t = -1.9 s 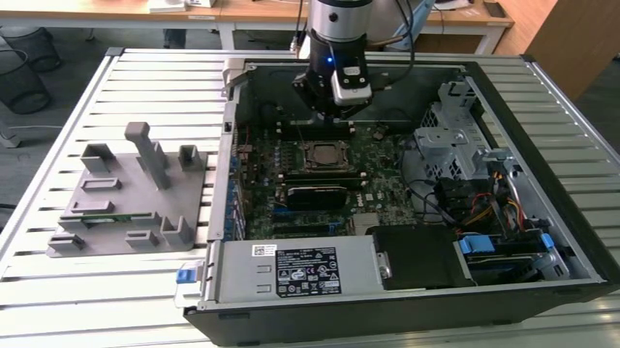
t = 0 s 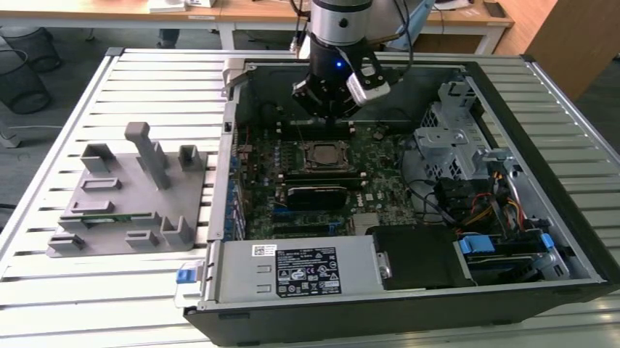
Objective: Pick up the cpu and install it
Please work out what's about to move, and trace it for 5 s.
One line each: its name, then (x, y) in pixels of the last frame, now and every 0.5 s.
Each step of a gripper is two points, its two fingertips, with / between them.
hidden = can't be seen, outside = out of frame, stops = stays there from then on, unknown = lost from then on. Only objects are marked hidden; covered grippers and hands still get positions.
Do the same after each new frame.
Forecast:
gripper: (328, 136)/(328, 136) (323, 136)/(323, 136) (317, 136)/(317, 136) (311, 136)/(310, 136) (304, 137)/(304, 137) (298, 137)/(297, 137) (293, 137)/(292, 137) (292, 134)/(292, 134) (291, 131)/(291, 131) stops

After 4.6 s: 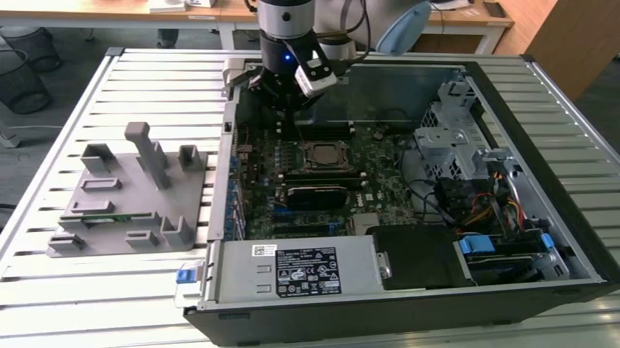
metal CPU socket lever: (300, 135) (300, 135) (300, 135) (300, 135) (302, 133) (309, 133) (321, 134) stops
gripper: (290, 129)/(289, 129) (290, 127)/(289, 127) (290, 126)/(289, 126) (291, 126)/(291, 126) (297, 126)/(296, 126) (304, 126)/(303, 126) (310, 126)/(310, 126) (311, 124)/(310, 124) (311, 125)/(310, 125) (312, 127)/(311, 127) (314, 129)/(314, 129)

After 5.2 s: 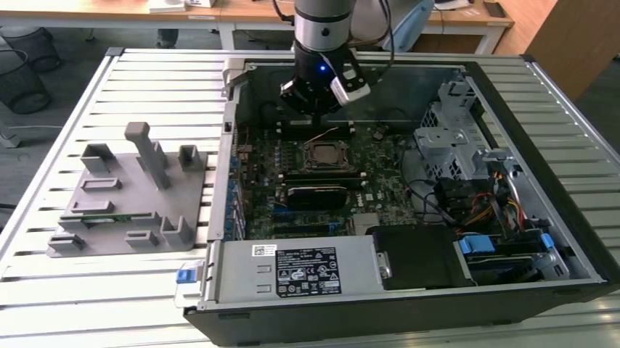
gripper: (315, 130)/(315, 130) (318, 131)/(318, 131) (320, 132)/(320, 132) (322, 132)/(322, 133) (324, 133)/(323, 133) (325, 134)/(324, 134) (326, 135)/(325, 135) (327, 136)/(327, 136) stops

